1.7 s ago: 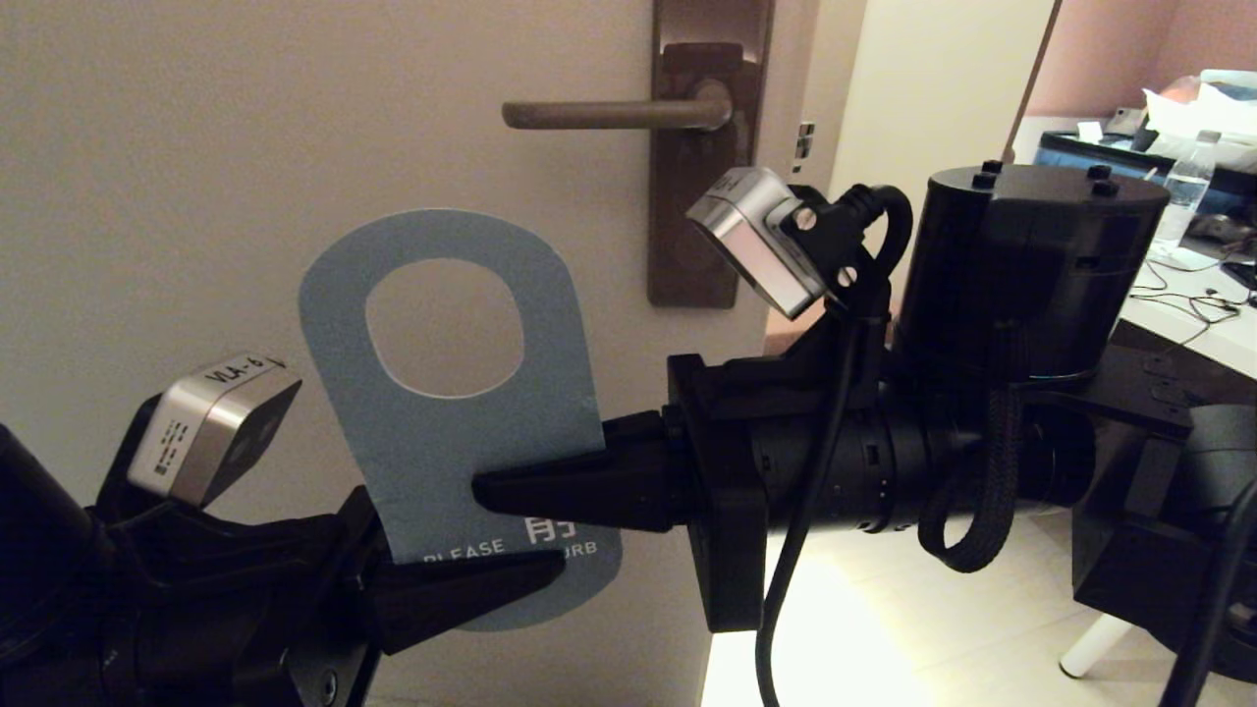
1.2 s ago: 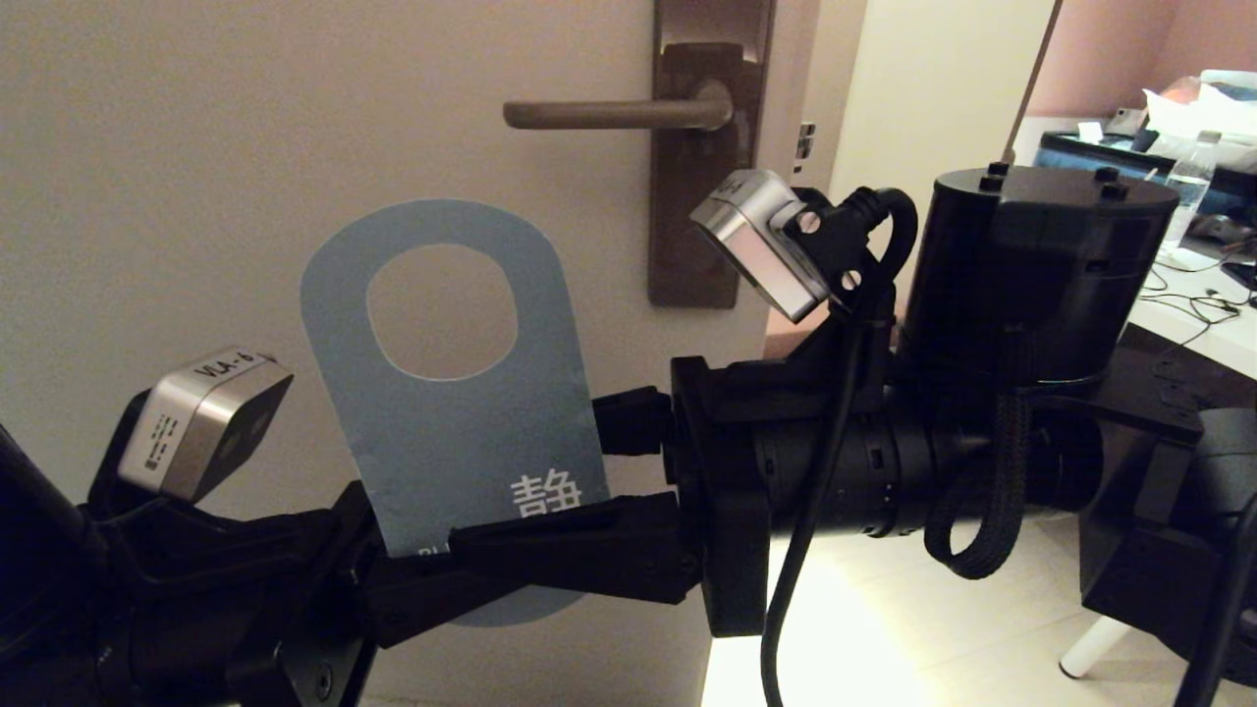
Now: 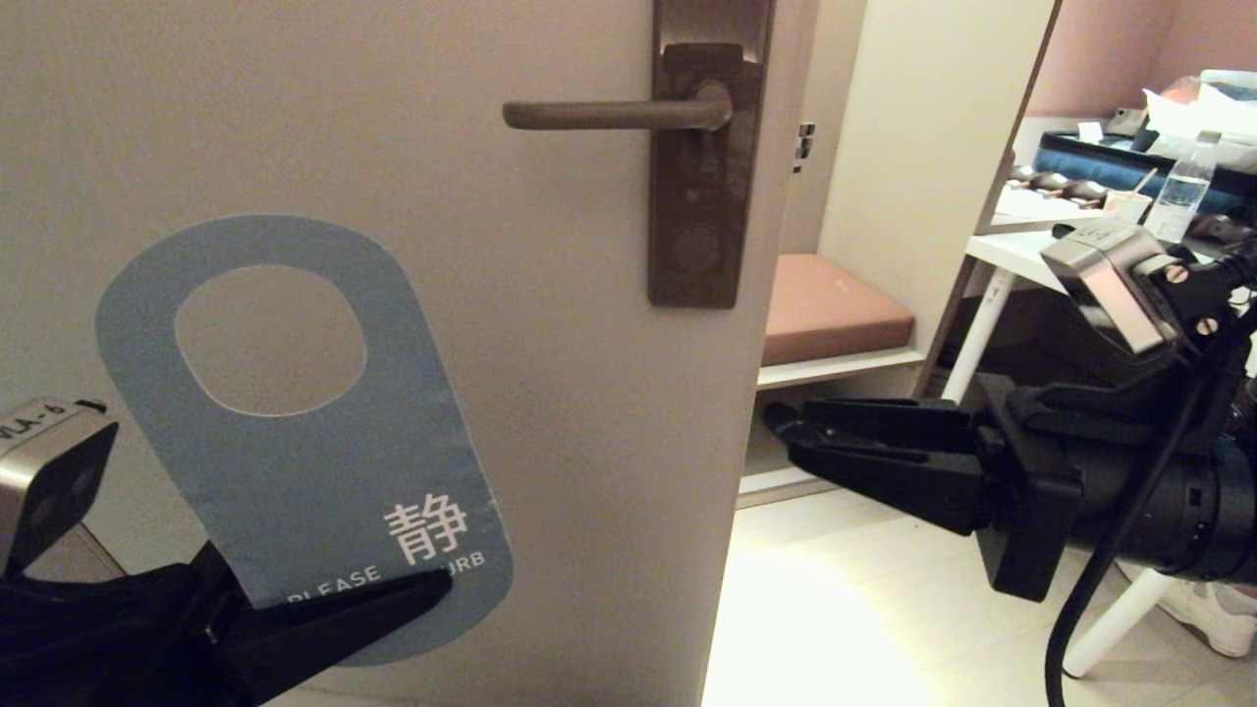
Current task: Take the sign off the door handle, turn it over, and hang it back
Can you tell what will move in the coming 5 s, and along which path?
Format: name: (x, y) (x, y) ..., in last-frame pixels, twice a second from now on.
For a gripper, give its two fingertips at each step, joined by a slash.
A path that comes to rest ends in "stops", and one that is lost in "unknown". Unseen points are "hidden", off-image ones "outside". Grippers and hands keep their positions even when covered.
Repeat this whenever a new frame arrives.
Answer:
double-sided door hanger sign: (304, 436) (254, 441) (238, 460) (220, 487) (204, 486) (190, 469) (172, 464) (153, 376) (177, 322) (220, 300) (260, 276)
robot's left gripper: (447, 571)/(447, 575) (409, 580)/(409, 584) (398, 570)/(399, 574) (377, 608)/(377, 612) (366, 594)/(367, 598) (362, 580)/(362, 584) (349, 581)/(349, 585) (331, 486)/(331, 489) (339, 438)/(340, 440) (345, 389)/(348, 390) (373, 355)/(375, 356)
robot's right gripper: (791, 439)/(805, 402) (995, 451)/(996, 450) (1143, 559)/(1145, 559) (1228, 684)/(1230, 684) outside outside outside outside outside stops

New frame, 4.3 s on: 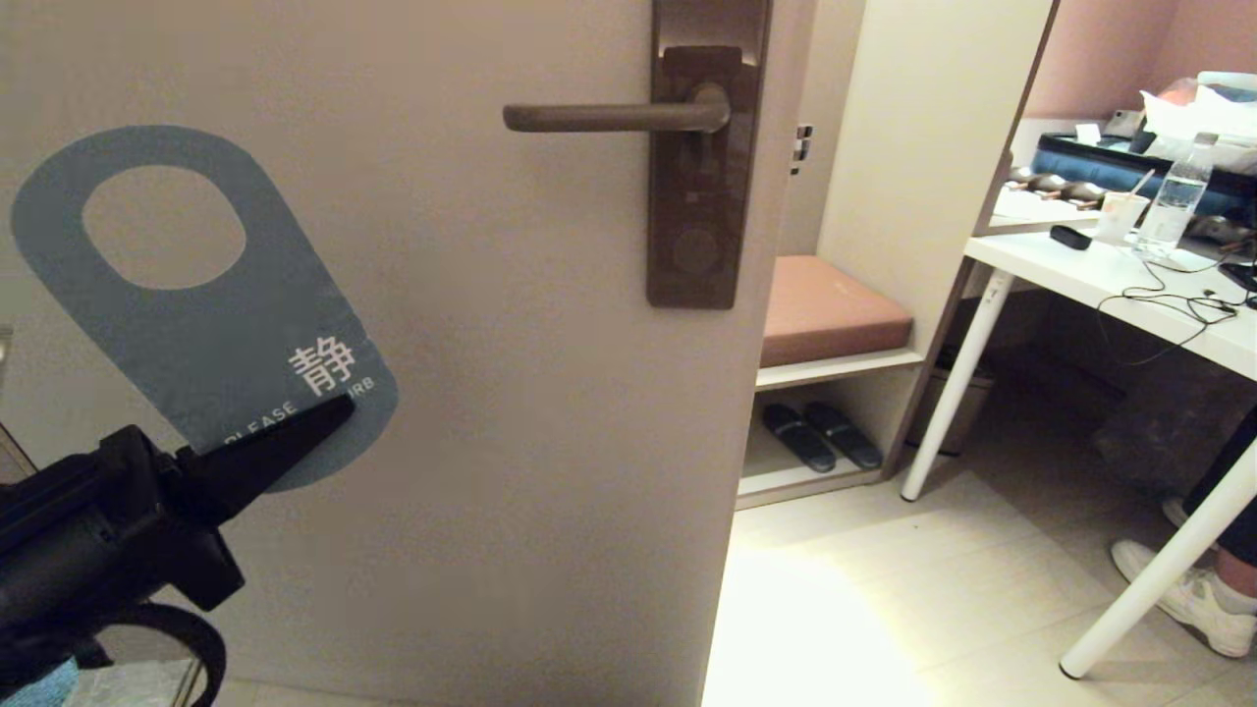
double-sided door hanger sign: (206, 308) (246, 284) (286, 259) (306, 250) (328, 231) (349, 205) (357, 182) (392, 167) (426, 153) (456, 156) (480, 160)
robot's left gripper: (342, 405)/(344, 407) (368, 374)/(371, 375) (386, 340)/(389, 341) (390, 345)/(393, 346) (401, 344)/(404, 345) (407, 302)/(410, 303) (401, 282)/(404, 283) (423, 266)/(427, 267) (465, 266)/(469, 266) (490, 269)/(494, 269) (510, 269)/(514, 270)

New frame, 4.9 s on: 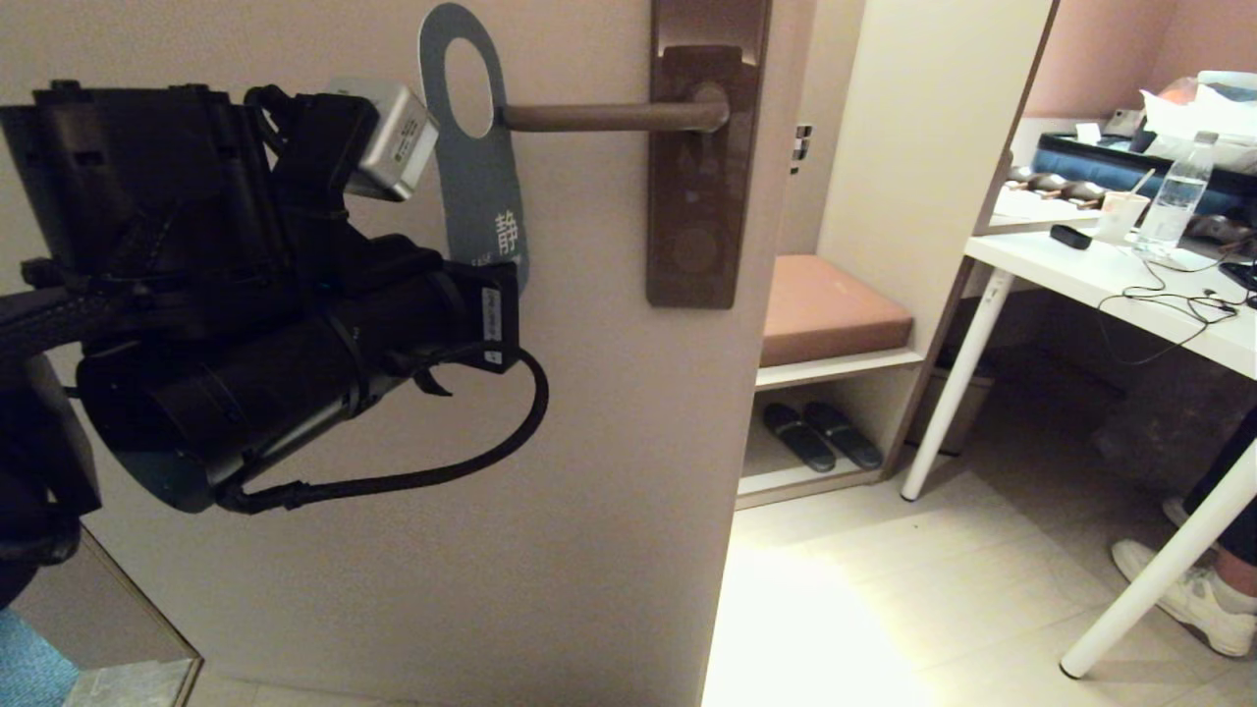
double-sided door hanger sign: (477, 157) (489, 168) (501, 179) (501, 185) (507, 192) (531, 174) (591, 181) (622, 188) (623, 175) (616, 170) (642, 167)
robot's left gripper: (504, 268)/(508, 269) (525, 276)/(529, 277) (540, 277)/(544, 278) (532, 281)/(536, 282) (519, 286)/(522, 286) (543, 278)/(546, 279) (599, 284)/(603, 286) (619, 285)/(623, 286) (606, 268)/(610, 269) (612, 271)/(615, 272) (639, 274)/(643, 274)

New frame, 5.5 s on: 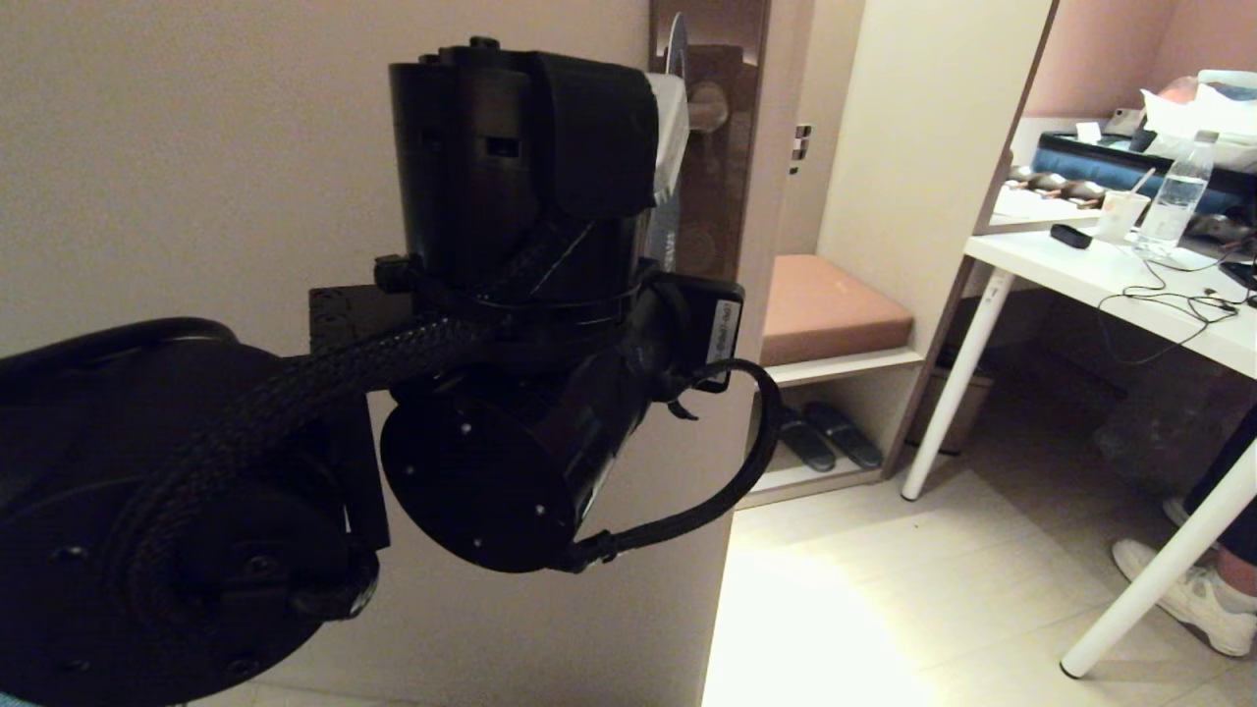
double-sided door hanger sign: (668, 171) (688, 200) (697, 211) (684, 212) (688, 212) (689, 212) (685, 211) (702, 208) (728, 205) (750, 200) (761, 195)
robot's left gripper: (665, 277)/(669, 277) (665, 282)/(711, 289) (627, 280)/(745, 294) (564, 248)/(716, 257) (529, 237)/(625, 239) (591, 248)/(594, 248) (641, 248)/(644, 248) (686, 232)/(689, 232) (716, 229)/(719, 229) (729, 215)/(732, 216) (731, 195)/(734, 195)

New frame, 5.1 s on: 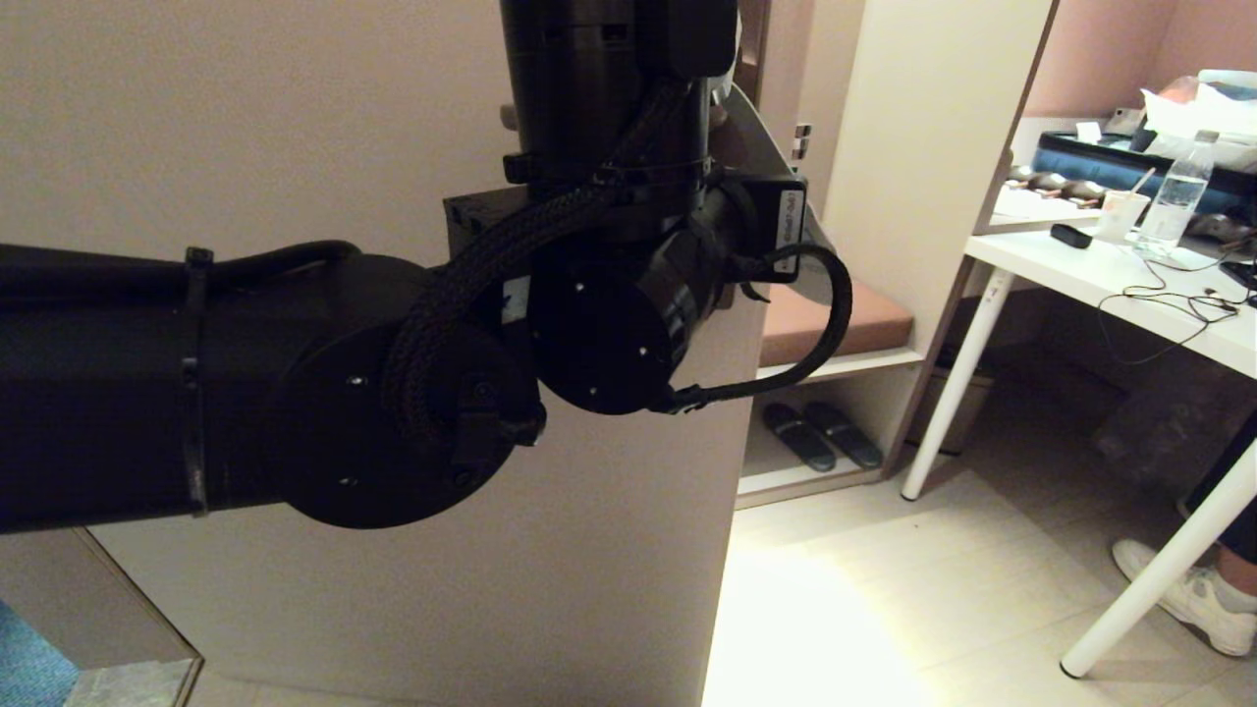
double-sided door hanger sign: (762, 194) (766, 193) (758, 196) (721, 206) (712, 204) stops
robot's left gripper: (732, 194)/(735, 194) (739, 191)/(742, 191) (731, 196)/(734, 196) (700, 233)/(703, 233) (702, 230)/(706, 231) (724, 225)/(727, 225) (744, 230)/(747, 231) (735, 220)/(739, 220) (718, 206)/(721, 206) (720, 209)/(723, 209) (703, 221)/(706, 222)

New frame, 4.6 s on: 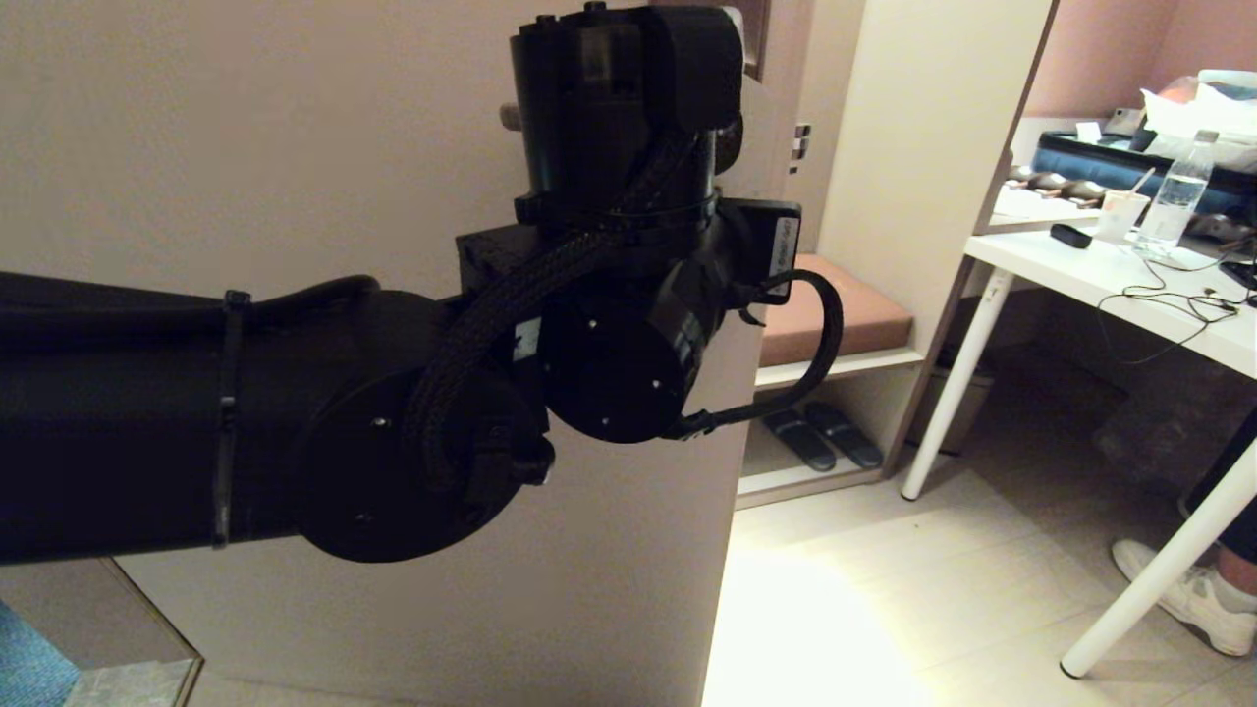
robot's left gripper: (720, 208)/(723, 209) (695, 225)/(698, 225) (593, 250)/(596, 250) (451, 336)/(454, 336) (231, 493)/(235, 493) (140, 693)/(143, 693) outside outside stops

